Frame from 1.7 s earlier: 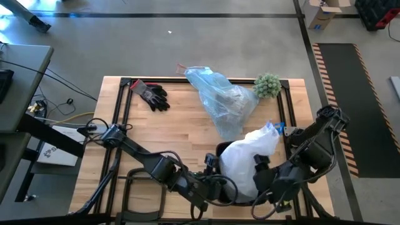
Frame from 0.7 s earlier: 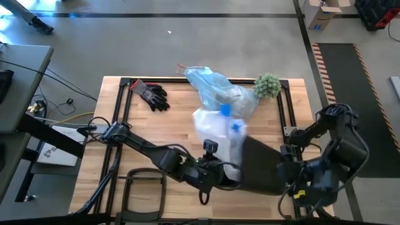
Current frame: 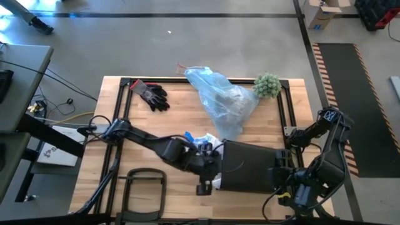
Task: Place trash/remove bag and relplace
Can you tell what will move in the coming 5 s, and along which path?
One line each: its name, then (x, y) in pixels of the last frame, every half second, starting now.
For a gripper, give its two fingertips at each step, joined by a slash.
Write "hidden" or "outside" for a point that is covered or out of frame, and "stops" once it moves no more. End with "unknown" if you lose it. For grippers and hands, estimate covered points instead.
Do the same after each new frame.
black trash bin: (252, 167) (252, 167) (254, 167) (257, 166) (255, 152) (240, 133) (220, 133) (218, 139) (213, 142) stops
white trash bag with blue drawstring: (206, 157) (205, 157) (207, 158) (210, 159) (209, 144) (198, 120) (180, 116) (184, 118) (191, 117) (198, 119) (203, 124)
robot's left gripper: (216, 172)/(216, 174) (217, 170)/(220, 182) (222, 164)/(226, 176) (233, 166)/(238, 177) (238, 169)/(238, 170) (210, 151)/(210, 151) (192, 151)/(192, 151) (189, 158)/(189, 158) (201, 158)/(201, 158) (206, 158)/(206, 164) (213, 161)/(213, 169)
robot's right gripper: (267, 182)/(267, 169) (266, 183)/(266, 169) (265, 185)/(265, 171) (263, 186)/(263, 172) (263, 187)/(263, 172) (262, 189)/(261, 175) (254, 183)/(254, 169) (248, 148)/(255, 138) (240, 153)/(245, 144) (250, 155)/(256, 145) (243, 162)/(247, 148)

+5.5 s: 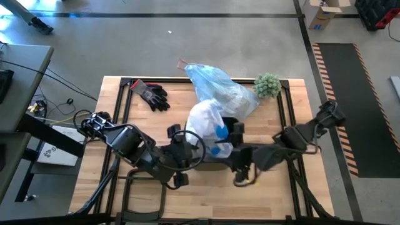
white trash bag with blue drawstring: (209, 130) (212, 130) (219, 131) (219, 132) (217, 130) (215, 129) (215, 130) (216, 130) (217, 131) (218, 132) (214, 130)
robot's left gripper: (199, 148)/(201, 156) (200, 141)/(202, 149) (214, 133)/(215, 140) (215, 134)/(216, 141) (217, 139)/(218, 146) (217, 125)/(219, 132) (228, 134)/(226, 138) (224, 111)/(221, 118) (221, 112)/(221, 113) (211, 114)/(211, 114) (206, 126)/(206, 126)
robot's right gripper: (216, 158)/(215, 143) (215, 135)/(218, 120) (238, 148)/(239, 133) (240, 141)/(243, 129) (227, 126)/(227, 126) (230, 126)/(230, 126) (230, 138)/(230, 138) (232, 144)/(232, 144) (234, 149)/(234, 149) (238, 141)/(239, 133) (226, 135)/(230, 125)

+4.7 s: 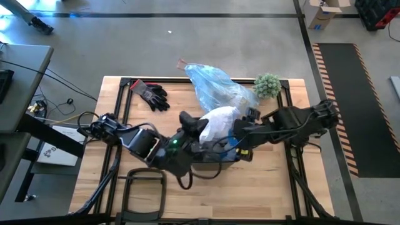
white trash bag with blue drawstring: (218, 132) (212, 129) (206, 126) (213, 132) (215, 132) (216, 131) (217, 126) (217, 131) (215, 134) (217, 134) (213, 131)
robot's left gripper: (208, 119)/(208, 119) (204, 127)/(204, 127) (201, 133)/(201, 133) (199, 137)/(199, 137) (199, 138)/(199, 138) (201, 143)/(201, 143) (217, 137)/(217, 137) (228, 132)/(226, 141) (209, 111)/(206, 120) (213, 121)/(213, 123) (202, 117)/(202, 117)
robot's right gripper: (233, 141)/(236, 129) (222, 130)/(223, 126) (218, 115)/(218, 115) (245, 77)/(245, 77) (246, 121)/(247, 115) (233, 129)/(237, 118) (227, 99)/(227, 99) (230, 112)/(230, 112) (225, 121)/(225, 121) (228, 120)/(228, 120) (225, 98)/(225, 98)

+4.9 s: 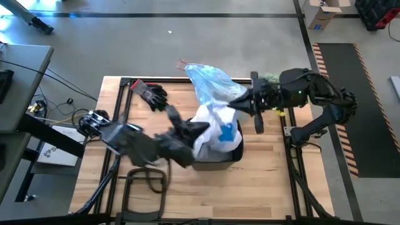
white trash bag with blue drawstring: (214, 131) (209, 133) (210, 133) (211, 135) (204, 127) (199, 121) (200, 124) (205, 133) (206, 133) (202, 119) (203, 120)
robot's left gripper: (211, 123)/(211, 123) (204, 112)/(204, 113) (206, 99)/(208, 109) (207, 100)/(208, 108) (188, 85)/(188, 85) (174, 73)/(174, 73) (178, 80)/(178, 80) (177, 100)/(177, 100) (171, 101)/(171, 101) (173, 72)/(173, 72) (174, 86)/(174, 86)
robot's right gripper: (227, 106)/(227, 106) (213, 109)/(213, 109) (212, 112)/(212, 112) (214, 118)/(214, 118) (220, 118)/(220, 110) (202, 150)/(200, 136) (210, 109)/(213, 103) (261, 76)/(262, 75) (258, 129)/(257, 128) (213, 194)/(208, 184) (226, 109)/(231, 100)

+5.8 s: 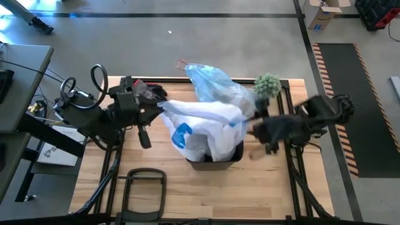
white trash bag with blue drawstring: (207, 128) (208, 128) (204, 126) (211, 129) (217, 132) (220, 136) (217, 141) (211, 142) (211, 138) (214, 138) (212, 142)
robot's left gripper: (172, 103)/(172, 103) (173, 96)/(173, 96) (175, 97)/(175, 97) (173, 92)/(173, 92) (162, 81)/(162, 81) (193, 128)/(193, 128) (194, 137)/(194, 137) (175, 116)/(175, 116) (179, 104)/(179, 104) (172, 112)/(172, 112) (169, 119)/(170, 120)
robot's right gripper: (247, 131)/(245, 121) (241, 158)/(237, 152) (234, 141)/(231, 136) (238, 131)/(238, 130) (260, 142)/(260, 142) (266, 168)/(266, 168) (263, 176)/(263, 176) (253, 175)/(253, 175) (248, 149)/(248, 149) (251, 149)/(253, 145) (257, 174)/(255, 162)

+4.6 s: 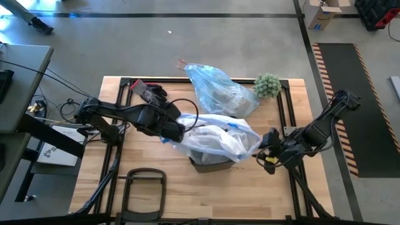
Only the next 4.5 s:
white trash bag with blue drawstring: (214, 138) (211, 143) (208, 146) (210, 142) (213, 142) stops
robot's left gripper: (171, 117)/(171, 117) (170, 119)/(171, 121) (181, 137)/(182, 140) (184, 116)/(185, 118) (177, 113)/(178, 116) (180, 116)/(182, 119) (174, 114)/(176, 116) (174, 114)/(175, 116) (174, 116)/(176, 118) (175, 128)/(176, 129)
robot's right gripper: (252, 155)/(253, 148) (259, 177)/(257, 166) (237, 165)/(237, 156) (216, 151)/(216, 150) (218, 155)/(218, 154) (232, 135)/(232, 128) (237, 111)/(238, 109) (228, 131)/(228, 130) (235, 112)/(235, 111) (238, 122)/(239, 121)

